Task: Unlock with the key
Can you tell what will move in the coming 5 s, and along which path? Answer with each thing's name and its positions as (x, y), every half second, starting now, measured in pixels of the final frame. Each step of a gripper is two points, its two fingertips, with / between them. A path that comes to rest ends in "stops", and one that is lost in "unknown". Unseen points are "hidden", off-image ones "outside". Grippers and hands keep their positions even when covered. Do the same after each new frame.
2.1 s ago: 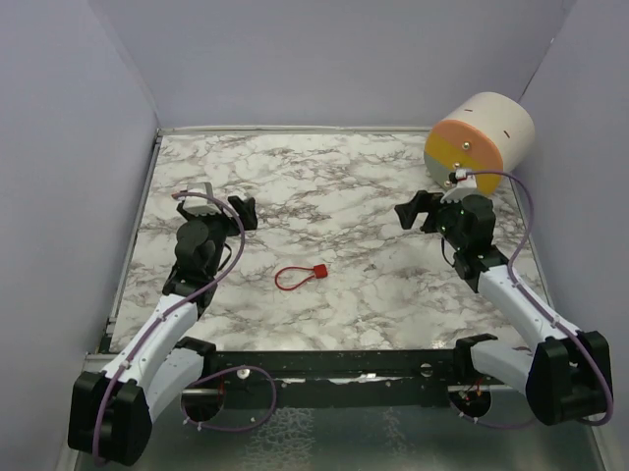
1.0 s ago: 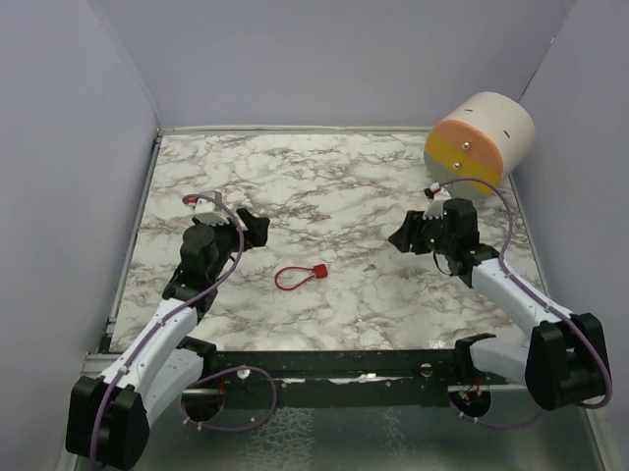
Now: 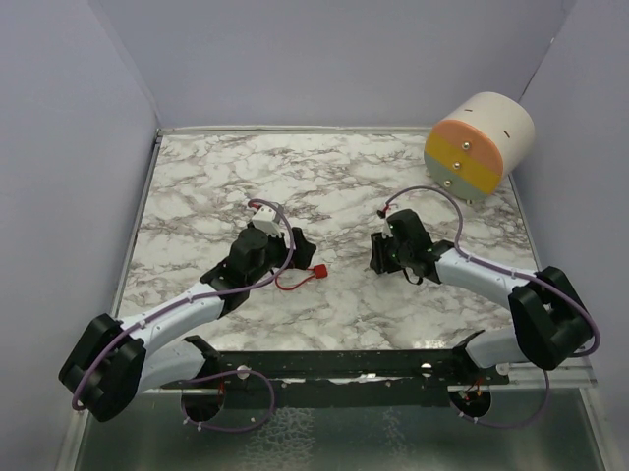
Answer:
small silver key: (371, 267) (371, 267) (370, 267) (369, 266) (368, 253) (363, 243) (361, 242) (361, 242) (363, 241) (364, 240) (359, 235)
robot's left gripper: (286, 241)/(315, 246) (287, 242)/(316, 247) (286, 241)/(316, 246) (286, 241)/(316, 247) (303, 236)/(329, 247) (330, 244)/(348, 258) (347, 239)/(362, 252) (350, 236)/(362, 246) (358, 239)/(359, 240) (360, 241)/(360, 241) (356, 237)/(356, 237)
robot's right gripper: (371, 264)/(381, 261) (370, 268)/(379, 266) (369, 265)/(375, 263) (371, 263)/(372, 263) (368, 241)/(369, 240) (365, 239)/(367, 238) (365, 238)/(366, 238) (366, 242)/(367, 241) (367, 242)/(368, 242) (367, 242)/(368, 241) (368, 241)/(380, 237)

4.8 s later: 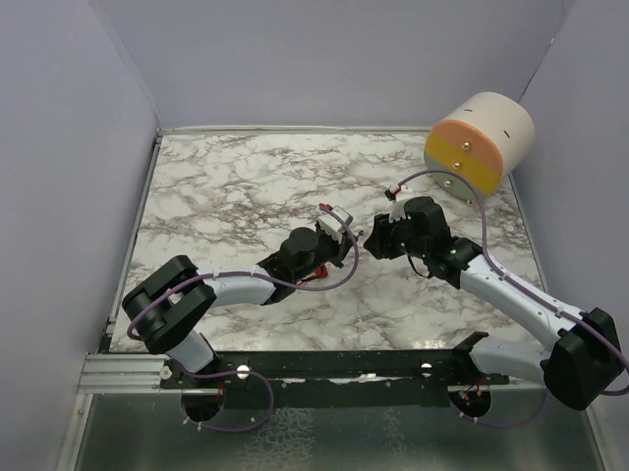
small silver key: (359, 235) (360, 235) (364, 245) (365, 247) (366, 250) hidden hidden hidden hidden hidden (357, 265)
robot's left gripper: (357, 238)/(357, 238) (358, 238)/(358, 238) (363, 245)/(363, 245) (362, 250)/(363, 250) (363, 252)/(363, 252) (361, 255)/(361, 255) (348, 248)/(359, 256) (322, 238)/(338, 246) (315, 241)/(332, 249) stops
robot's right gripper: (365, 244)/(375, 241) (367, 242)/(381, 238) (366, 244)/(379, 239) (370, 243)/(375, 242) (370, 243)/(375, 241) (373, 241)/(384, 238) (375, 244)/(386, 242) (364, 263)/(375, 260) (353, 261)/(367, 257) (355, 259)/(362, 257) (358, 259)/(360, 258)

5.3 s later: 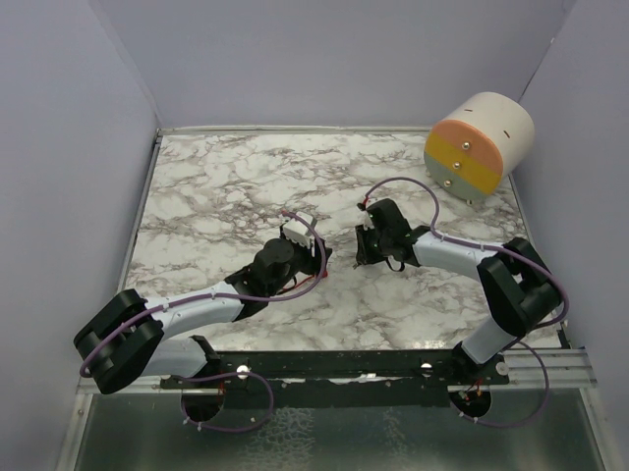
small silver key: (357, 265) (360, 266) (362, 265) (362, 265) (362, 264) (363, 263) (364, 247) (363, 239) (360, 238) (356, 241) (357, 243)
robot's left gripper: (313, 241)/(331, 249) (312, 242)/(331, 250) (312, 243)/(330, 251) (312, 243)/(330, 251) (312, 243)/(330, 251) (311, 244)/(330, 252) (313, 245)/(330, 253) (329, 249)/(346, 261) (342, 245)/(355, 264) (353, 238)/(365, 258) (368, 246)/(373, 262)
robot's right gripper: (357, 258)/(362, 257) (358, 261)/(368, 258) (361, 260)/(373, 256) (365, 262)/(377, 259) (365, 262)/(373, 260) (367, 260)/(369, 260) (369, 246)/(370, 245) (368, 235)/(369, 234) (361, 234)/(362, 233) (358, 238)/(359, 237) (359, 239)/(360, 239)

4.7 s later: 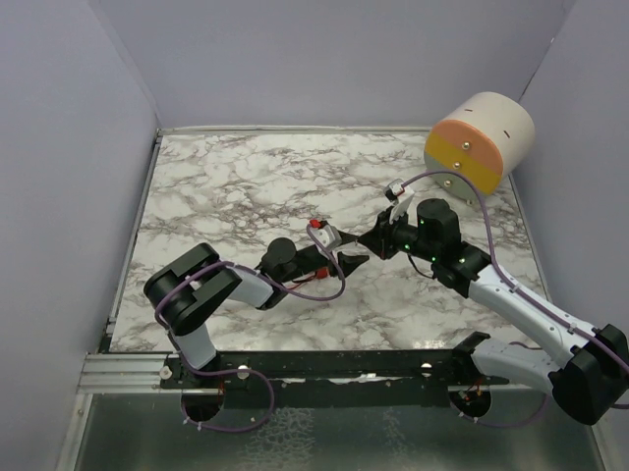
small silver key: (356, 241) (358, 245) (358, 246) (359, 247) (360, 247) (359, 247) (361, 251) stops
robot's left gripper: (361, 239)/(369, 256) (367, 250)/(372, 265) (366, 252)/(370, 263) (365, 252)/(367, 257) (363, 251)/(363, 252) (361, 252)/(361, 252) (364, 254)/(364, 255) (365, 257)/(365, 257) (363, 258)/(363, 259) (363, 256)/(363, 256) (358, 249)/(362, 258)

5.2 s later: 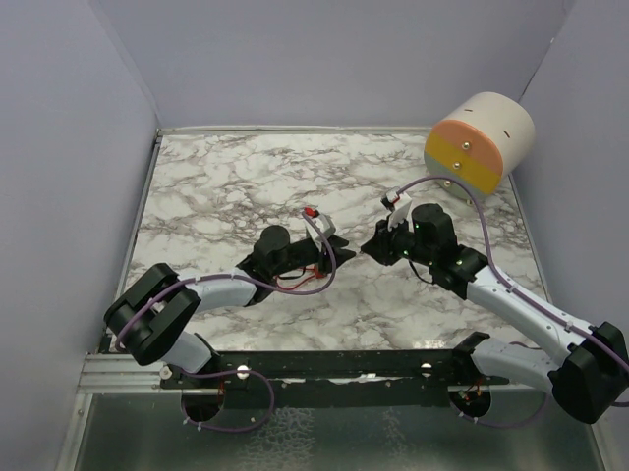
small silver key: (359, 252) (358, 252) (357, 252) (357, 253) (358, 253) (359, 252) (361, 251) (358, 247) (352, 238) (349, 236) (346, 233)
robot's left gripper: (351, 243)/(356, 252) (352, 249)/(357, 258) (358, 249)/(361, 258) (360, 254)/(360, 255) (360, 254)/(360, 254) (360, 254)/(360, 254) (361, 248)/(361, 248) (358, 248)/(358, 248) (349, 241)/(350, 241) (344, 236)/(344, 236) (343, 236)/(343, 236)
robot's right gripper: (362, 247)/(365, 245) (361, 246)/(363, 245) (360, 247)/(362, 246) (359, 248)/(361, 246) (356, 249)/(368, 241) (360, 246)/(372, 237) (360, 243)/(370, 237) (359, 237)/(369, 233) (352, 222)/(361, 218) (350, 217)/(357, 213) (346, 218)/(352, 213)

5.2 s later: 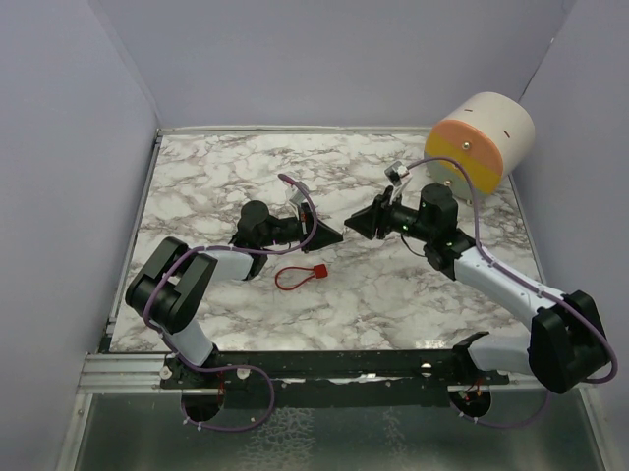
small silver key: (345, 233) (344, 235) (344, 236) (344, 237) (345, 237) (352, 237) (357, 239) (359, 244) stops
robot's left gripper: (343, 236)/(343, 237) (343, 238)/(343, 238) (343, 239)/(343, 239) (343, 239)/(343, 239) (343, 239)/(343, 241) (321, 223)/(335, 238) (299, 227)/(320, 240) (303, 235)/(325, 250) (307, 248)/(332, 264) (305, 253)/(328, 273) (311, 258)/(329, 276)
robot's right gripper: (346, 221)/(351, 216) (344, 228)/(349, 223) (343, 231)/(346, 227) (343, 231)/(344, 230) (344, 231)/(344, 230) (351, 223)/(352, 222) (358, 233)/(359, 233) (358, 239)/(359, 238) (362, 239)/(363, 238) stops

